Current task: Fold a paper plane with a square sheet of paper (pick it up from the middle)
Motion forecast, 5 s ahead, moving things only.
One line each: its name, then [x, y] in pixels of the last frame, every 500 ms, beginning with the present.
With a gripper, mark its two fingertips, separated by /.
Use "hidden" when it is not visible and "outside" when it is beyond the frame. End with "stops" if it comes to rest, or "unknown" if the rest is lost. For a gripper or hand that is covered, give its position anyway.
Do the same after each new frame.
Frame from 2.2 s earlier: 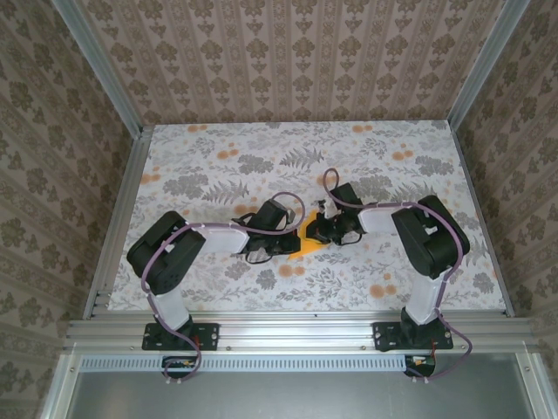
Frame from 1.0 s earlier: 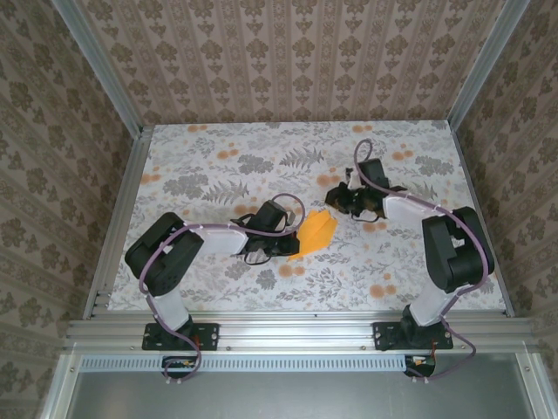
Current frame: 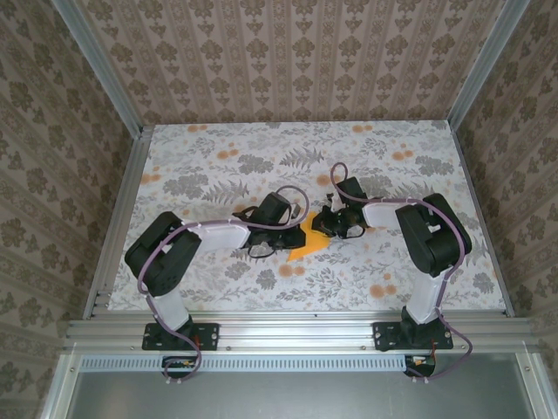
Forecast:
robot's left gripper: [302, 243]/[304, 242] [304, 245]/[304, 245] [292, 252]/[293, 252] [288, 257]/[289, 257] [294, 257]/[294, 257] [290, 257]/[290, 257] [289, 258]/[289, 258] [287, 250]/[288, 250] [298, 250]/[298, 250] [290, 257]/[291, 257] [280, 261]/[280, 261]

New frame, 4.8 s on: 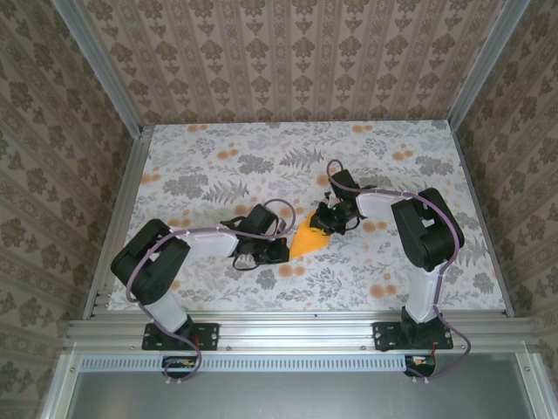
orange folded paper: [311, 234] [316, 232] [316, 232] [316, 232] [313, 232] [311, 232] [319, 219] [325, 214] [311, 216] [299, 224] [290, 235]
robot's left gripper: [286, 259]/[286, 259] [276, 244]/[284, 243] [288, 229]/[302, 229] [284, 237]/[297, 236] [284, 238]/[296, 236] [284, 237]/[296, 235] [246, 215]/[266, 208] [195, 215]/[220, 200] [176, 234]/[196, 212] [177, 241]/[196, 219] [182, 248]/[202, 226]
robot's right gripper: [313, 231]/[315, 233] [310, 219]/[320, 225] [322, 217]/[336, 226] [319, 222]/[330, 231] [314, 220]/[323, 227] [306, 224]/[309, 227] [313, 211]/[314, 211] [317, 205]/[317, 205] [297, 218]/[298, 217] [286, 236]/[292, 231] [252, 244]/[266, 236]

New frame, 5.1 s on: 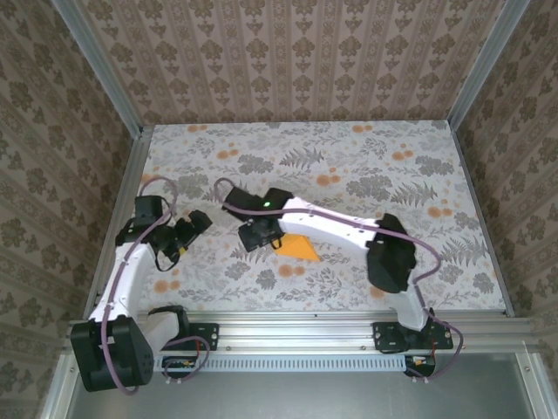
robot's left gripper: [187, 246]/[207, 225] [212, 248]/[237, 232] [216, 248]/[241, 233] [216, 248]/[241, 233] [222, 246]/[246, 231] [226, 247]/[251, 232] [245, 248]/[263, 237] [270, 249]/[278, 244] [279, 249]/[284, 247] [281, 248]/[281, 248] [283, 245]/[283, 245]
robot's right gripper: [252, 241]/[268, 234] [313, 231]/[324, 230] [321, 249]/[329, 247] [302, 264]/[313, 261] [295, 243]/[310, 241] [291, 247]/[302, 247] [297, 249]/[304, 249] [298, 250]/[304, 249] [298, 249]/[304, 250] [300, 245]/[308, 247] [295, 236]/[298, 237]

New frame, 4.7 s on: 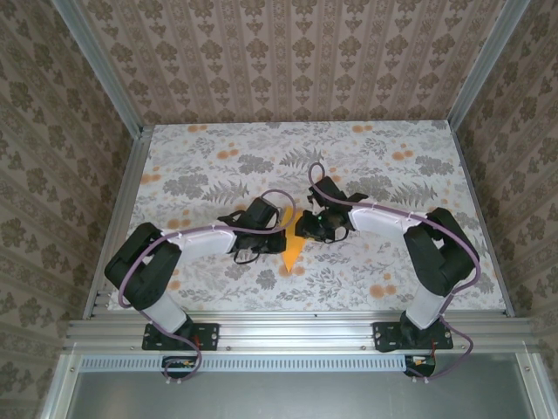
orange folded paper: [292, 237] [294, 237] [294, 237] [295, 237] [298, 237] [303, 238] [304, 239] stops
robot's left gripper: [282, 246]/[283, 246] [283, 245]/[283, 245] [283, 251]/[288, 252] [281, 256]/[283, 256] [285, 256]/[285, 256] [287, 254]/[287, 254] [287, 256]/[287, 256] [288, 256]/[288, 256] [287, 255]/[287, 255] [284, 251]/[289, 257] [269, 245]/[284, 249]
robot's right gripper: [297, 235]/[303, 237] [298, 243]/[300, 243] [298, 243]/[299, 244] [298, 243]/[300, 244] [299, 240]/[304, 243] [302, 221]/[311, 234] [297, 219]/[307, 235] [292, 225]/[301, 238] [299, 237]/[305, 243] [304, 239]/[304, 239] [302, 233]/[302, 233]

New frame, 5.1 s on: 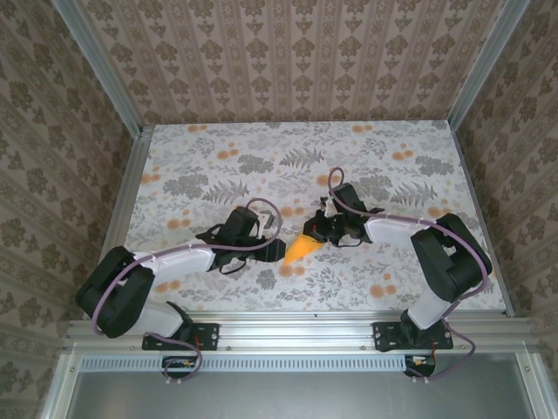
robot's left gripper: [269, 247]/[283, 249] [273, 251]/[286, 249] [287, 259]/[290, 259] [288, 264]/[288, 264] [288, 264]/[288, 264] [291, 256]/[295, 257] [288, 249]/[292, 249] [289, 252]/[292, 252] [289, 252]/[292, 252] [286, 245]/[292, 244] [289, 245]/[295, 245]
robot's right gripper: [302, 234]/[302, 234] [301, 236]/[301, 236] [302, 234]/[302, 234] [305, 236]/[305, 236] [309, 242]/[309, 242] [313, 245]/[313, 245] [312, 242]/[312, 242] [312, 241]/[312, 241] [310, 241]/[314, 242] stops

